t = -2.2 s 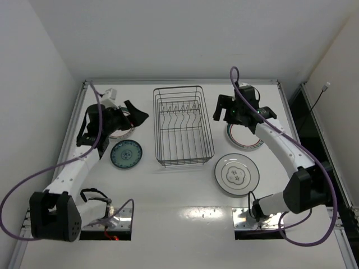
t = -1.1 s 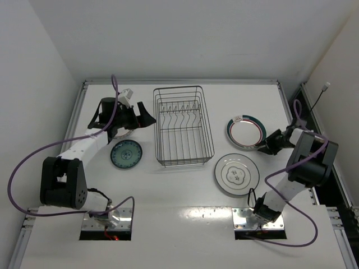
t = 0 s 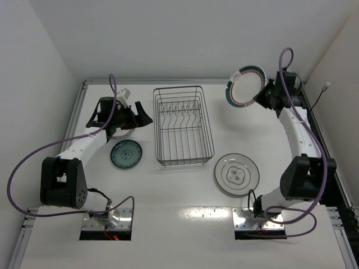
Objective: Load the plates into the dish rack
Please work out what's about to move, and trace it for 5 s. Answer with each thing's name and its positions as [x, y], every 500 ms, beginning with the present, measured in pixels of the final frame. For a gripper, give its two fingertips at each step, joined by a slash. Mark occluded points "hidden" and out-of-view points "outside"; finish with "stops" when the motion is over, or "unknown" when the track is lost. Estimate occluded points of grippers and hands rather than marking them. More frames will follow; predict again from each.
white plate with green and red rim: [246, 86] [212, 96] [204, 99] [200, 102] [198, 107] [197, 108] [197, 108] [195, 107] stops
white plate with thin dark outline: [237, 174] [237, 174] [237, 174] [237, 174] [237, 174] [233, 174] [228, 175] [227, 164] [226, 126] [216, 84] [197, 86]
robot's left gripper: [139, 122]/[152, 120] [126, 122]/[143, 117] [125, 122]/[141, 117] [123, 122]/[140, 117] [122, 123]/[139, 118] [122, 123]/[139, 118] [122, 122]/[139, 117] [122, 122]/[139, 117] [120, 123]/[137, 118] [113, 126]/[131, 119] [109, 127]/[127, 119]
robot's right gripper: [254, 98]/[254, 98] [224, 100]/[224, 100] [215, 101]/[215, 101] [204, 107]/[205, 107] [212, 114]/[225, 115] [248, 155]/[261, 165] [241, 165]/[250, 176] [241, 170]/[242, 172] [262, 124]/[263, 124] [236, 76]/[237, 76] [207, 80]/[207, 80]

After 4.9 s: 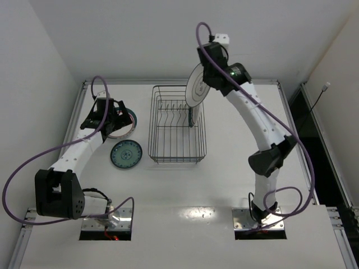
white plate with thin dark outline: [199, 85] [194, 91] [185, 101] [187, 96] [189, 96] [188, 104] [188, 106] stops
white plate with green and red rim: [119, 123] [119, 123] [119, 123] [119, 123] [119, 123] [119, 123] [119, 122] [120, 121] [126, 110] [132, 94] [149, 100]
robot's left gripper: [111, 127]/[129, 119] [107, 127]/[125, 119] [106, 127]/[124, 119] [105, 128]/[123, 119] [104, 127]/[122, 119] [102, 132]/[120, 123] [94, 137]/[107, 124] [110, 136]/[114, 130] [109, 122]/[109, 122] [108, 96]/[108, 96] [132, 104]/[132, 104]
robot's right gripper: [213, 74]/[213, 74] [203, 80]/[203, 80] [189, 91]/[189, 91] [190, 86]/[190, 86] [193, 87]/[193, 87] [189, 98]/[190, 97] [181, 99]/[193, 95] [183, 90]/[198, 87] [179, 97]/[195, 94] [170, 98]/[179, 101] [162, 101]/[168, 105]

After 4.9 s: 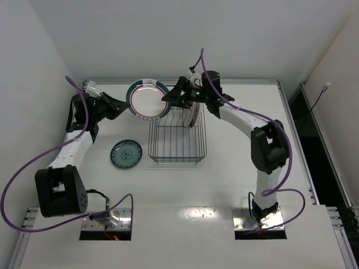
white plate with green and red rim: [149, 99] [151, 100] [149, 96] [161, 91] [177, 86] [187, 95] [192, 98] [186, 106] [188, 109] stops
small blue patterned plate: [126, 154] [126, 154] [126, 154] [126, 154] [126, 154] [126, 154] [126, 154] [126, 154] [126, 154] [127, 151] [132, 143]
wire dish rack: [177, 124] [177, 124] [177, 124] [177, 124] [177, 124] [180, 125] [185, 126] stops
robot's left gripper: [130, 104]/[130, 104] [131, 101]/[131, 101] [129, 99]/[129, 99] [138, 97]/[138, 97] [117, 104]/[130, 93] [97, 127]/[113, 114] [95, 136]/[111, 123] [98, 143]/[114, 130] [112, 157]/[125, 144] [120, 165]/[130, 154] [127, 160]/[133, 150]
robot's right gripper: [163, 100]/[169, 104] [163, 104]/[169, 108] [170, 101]/[176, 105] [170, 102]/[170, 102] [187, 96]/[188, 96] [196, 95]/[197, 95] [200, 98]/[200, 98] [192, 107]/[193, 107] [179, 115]/[190, 114] [177, 90]/[190, 90] [182, 99]/[195, 98]

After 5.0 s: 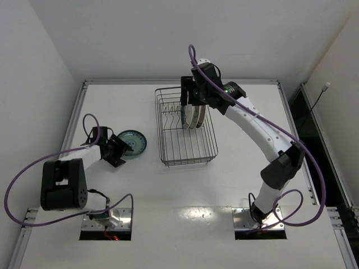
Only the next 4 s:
small blue patterned plate: [131, 143] [137, 139] [136, 120] [142, 94] [165, 98] [179, 89] [183, 100] [183, 111] [184, 115]
robot's left gripper: [127, 160]/[133, 151] [132, 152]/[134, 150] [135, 144]/[135, 144] [131, 100]/[131, 100] [160, 109]/[160, 109] [139, 114]/[151, 106] [123, 123]/[138, 115] [119, 124]/[134, 116] [115, 125]/[130, 117]
robot's right gripper: [182, 99]/[195, 98] [184, 98]/[197, 98] [188, 100]/[200, 100] [174, 107]/[183, 109] [170, 109]/[172, 109] [187, 98]/[188, 99] [187, 111]/[188, 111] [186, 115]/[187, 115] [177, 117]/[188, 115]

